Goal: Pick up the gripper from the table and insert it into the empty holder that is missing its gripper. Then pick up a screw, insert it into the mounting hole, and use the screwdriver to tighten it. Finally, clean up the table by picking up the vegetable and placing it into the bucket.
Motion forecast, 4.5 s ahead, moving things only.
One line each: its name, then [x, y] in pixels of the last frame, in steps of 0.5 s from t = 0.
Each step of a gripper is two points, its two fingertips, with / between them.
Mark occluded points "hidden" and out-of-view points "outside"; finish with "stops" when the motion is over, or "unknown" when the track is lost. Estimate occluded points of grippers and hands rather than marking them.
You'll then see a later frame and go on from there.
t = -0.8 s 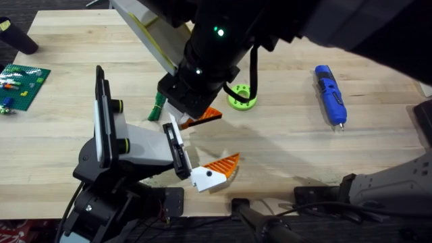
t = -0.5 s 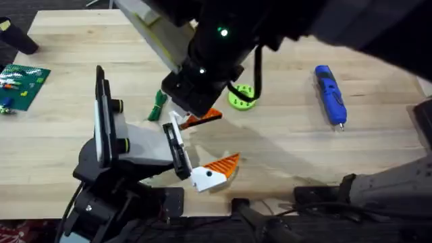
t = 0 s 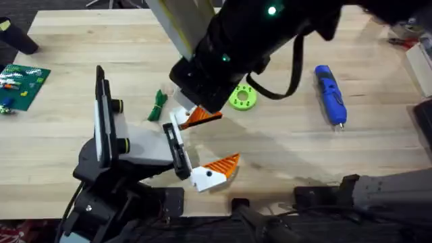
right gripper: [191, 97]/[195, 100] [187, 102]/[191, 105] [186, 105]/[190, 108] [186, 108]/[190, 111] [186, 109]/[190, 112] [186, 110]/[190, 113] [184, 110]/[188, 113] stops

